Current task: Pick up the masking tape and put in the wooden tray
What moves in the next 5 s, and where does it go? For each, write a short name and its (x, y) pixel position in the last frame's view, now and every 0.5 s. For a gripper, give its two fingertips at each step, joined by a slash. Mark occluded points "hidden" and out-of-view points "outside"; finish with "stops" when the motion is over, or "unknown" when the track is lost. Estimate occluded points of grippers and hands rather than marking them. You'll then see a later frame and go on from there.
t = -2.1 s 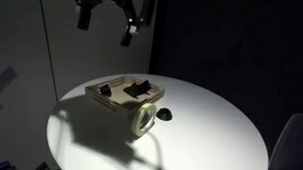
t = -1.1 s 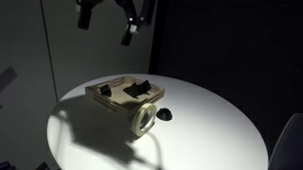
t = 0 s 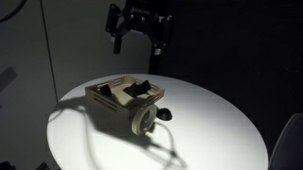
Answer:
masking tape roll: (144, 119) (144, 119) (144, 119) (144, 119) (144, 119) (144, 119) (144, 119) (144, 119) (147, 116) (150, 103) (146, 89)
gripper: (150, 64)/(118, 54) (169, 83)/(142, 75) (168, 99)/(143, 89) (162, 114)/(138, 102) (158, 123)/(135, 110) (156, 118)/(133, 107) (152, 113)/(136, 107) (148, 111)/(143, 109) (150, 109)/(145, 107) (153, 92)/(148, 91) (149, 77)/(143, 78)

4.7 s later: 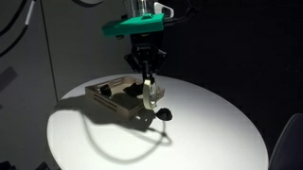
masking tape roll: (150, 94) (143, 86) (136, 84) (129, 82) (123, 82) (126, 88) (133, 88) (132, 84) (123, 79) (121, 78) (119, 89)
gripper: (152, 84)/(146, 84) (144, 74)/(138, 75) (134, 72)/(128, 75) (125, 69)/(120, 73) (118, 72)/(114, 75) (120, 79)/(116, 83) (131, 81)/(127, 85) (128, 76)/(125, 80) (119, 72)/(116, 76) (117, 68)/(114, 71) (120, 65)/(112, 75)

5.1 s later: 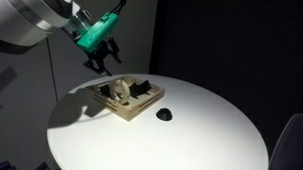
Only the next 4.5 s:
gripper: (120, 64)/(112, 75) (124, 60)/(111, 76) (129, 57)/(110, 71) (134, 58)/(105, 65) (137, 54)/(106, 53) (136, 62)/(115, 56) (129, 58)/(116, 53) (121, 48)/(107, 47) (130, 47)/(108, 46) (131, 49)/(111, 46)

